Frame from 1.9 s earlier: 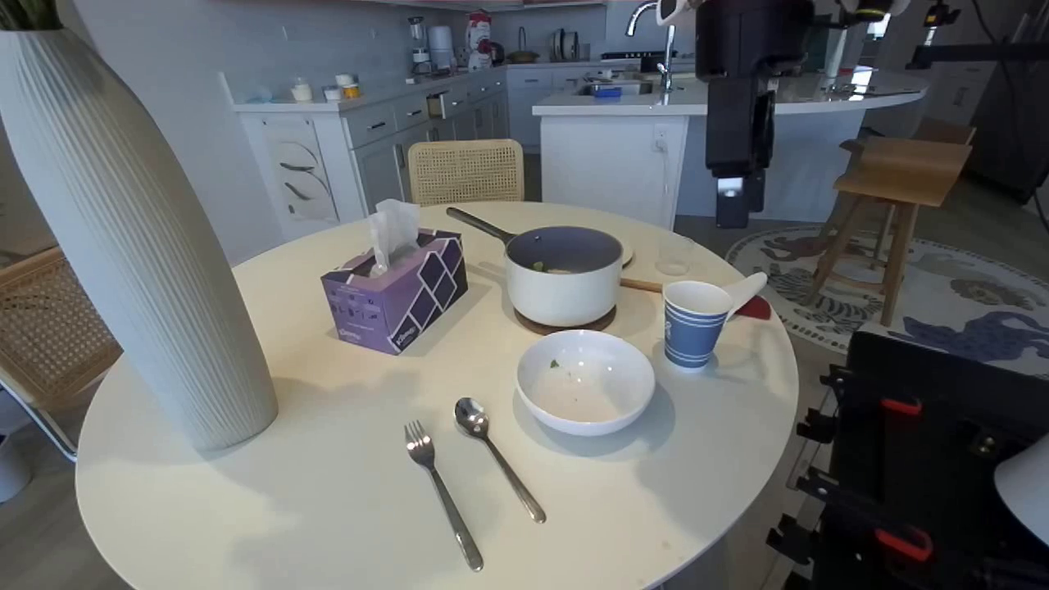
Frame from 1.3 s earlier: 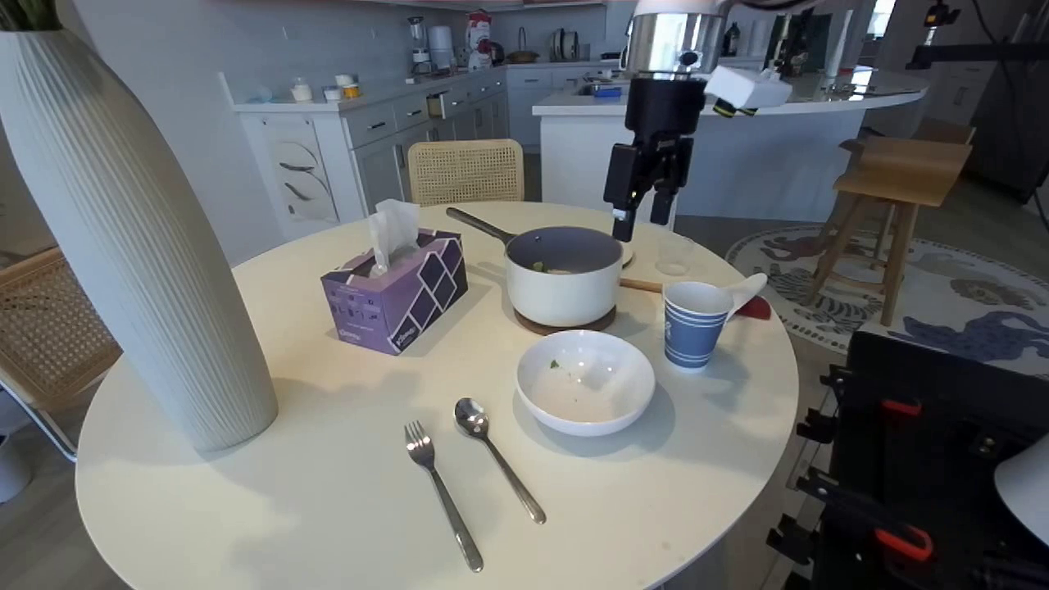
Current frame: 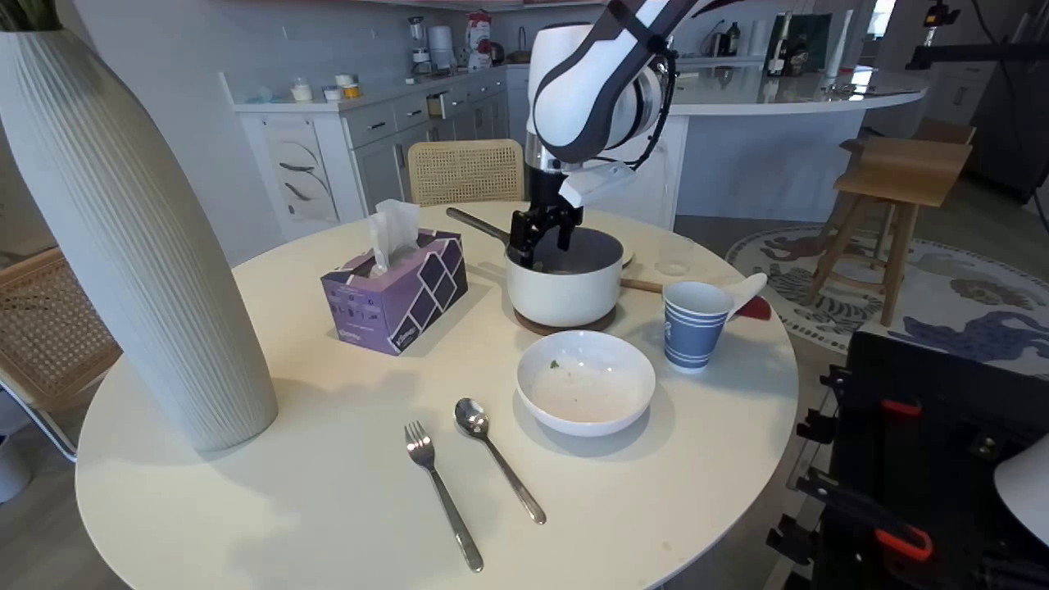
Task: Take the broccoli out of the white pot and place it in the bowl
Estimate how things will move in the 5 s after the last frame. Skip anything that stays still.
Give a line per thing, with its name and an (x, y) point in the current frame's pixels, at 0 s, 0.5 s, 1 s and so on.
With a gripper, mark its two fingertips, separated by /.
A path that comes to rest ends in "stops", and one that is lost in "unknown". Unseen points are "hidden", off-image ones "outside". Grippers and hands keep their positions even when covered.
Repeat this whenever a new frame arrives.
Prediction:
gripper: (561, 248)/(529, 265) (549, 255)/(522, 269) (551, 252)/(520, 269) (550, 253)/(518, 270) (559, 253)/(527, 271) (579, 248)/(548, 267) (572, 259)/(542, 280) (559, 264)/(530, 287) (545, 270)/(526, 284) (536, 270)/(527, 277) (531, 254)/(521, 261)

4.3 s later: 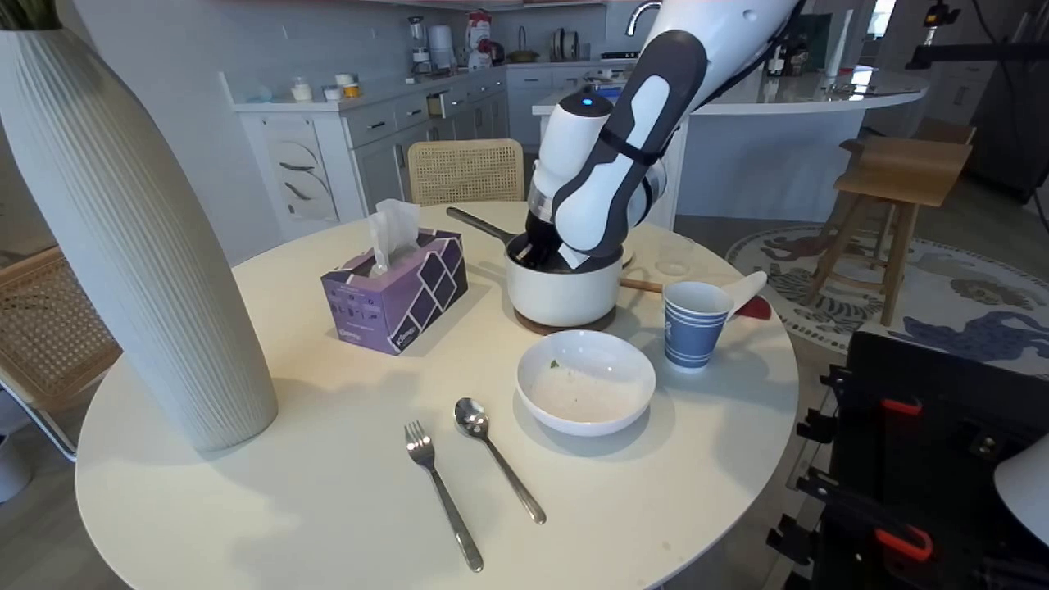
green broccoli floret: hidden hidden hidden (558, 218) (567, 225) (576, 244) (577, 309) (581, 355) (592, 369) (600, 388) (590, 392)
gripper: (537, 270)/(527, 278) (534, 266)/(525, 273) (532, 234)/(522, 241) (554, 206)/(542, 213) (576, 192)/(565, 196) (562, 254)/(550, 259) (566, 332)/(553, 340) (576, 360)/(562, 369) (584, 364)/(571, 374) (595, 353)/(568, 380) (585, 316)/(547, 349)

